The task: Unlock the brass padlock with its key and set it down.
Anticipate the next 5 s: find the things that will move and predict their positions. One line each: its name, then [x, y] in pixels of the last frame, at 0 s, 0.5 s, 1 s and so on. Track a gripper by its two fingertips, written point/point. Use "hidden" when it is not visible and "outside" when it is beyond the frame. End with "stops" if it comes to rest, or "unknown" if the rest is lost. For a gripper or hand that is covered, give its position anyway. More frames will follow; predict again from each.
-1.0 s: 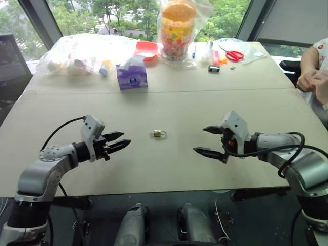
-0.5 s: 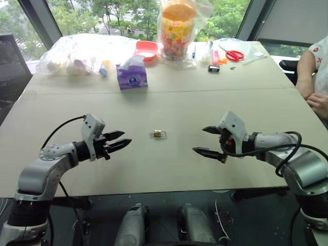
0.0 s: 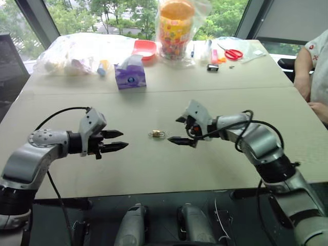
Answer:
brass padlock: [158, 134] [157, 134] [156, 134] [155, 133] [156, 132] [158, 129] [157, 117] [155, 112] [153, 107] stops
small silver key: [151, 134] [150, 134] [150, 134] [148, 132] [149, 130] [151, 128] [150, 116] [148, 111] [147, 107] stops
left gripper: [124, 134]/[129, 144] [121, 136]/[127, 146] [122, 136]/[128, 146] [132, 118]/[138, 125] [125, 126]/[131, 132] [125, 126]/[131, 133] [130, 119]/[136, 126] [137, 112]/[141, 117] [143, 105]/[145, 108] [146, 103]/[149, 105] [146, 102]/[150, 106]
right gripper: [175, 120]/[167, 139] [161, 126]/[156, 143] [156, 130]/[153, 137] [160, 113]/[158, 121] [161, 118]/[154, 138] [159, 122]/[155, 133] [155, 113]/[153, 119] [153, 107]/[151, 114] [150, 102]/[149, 110] stops

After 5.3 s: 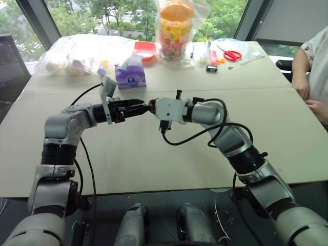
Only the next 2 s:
brass padlock: [153, 106] [154, 108] [151, 113] [153, 109] [155, 106]
left gripper: [145, 101]/[151, 107] [151, 104]/[153, 108] [152, 109]/[151, 112] [153, 105]/[152, 108] [154, 101]/[153, 105]
right gripper: [150, 101]/[149, 109] [152, 96]/[149, 114] [165, 90]/[155, 111] [170, 89]/[158, 109] [175, 88]/[161, 107]

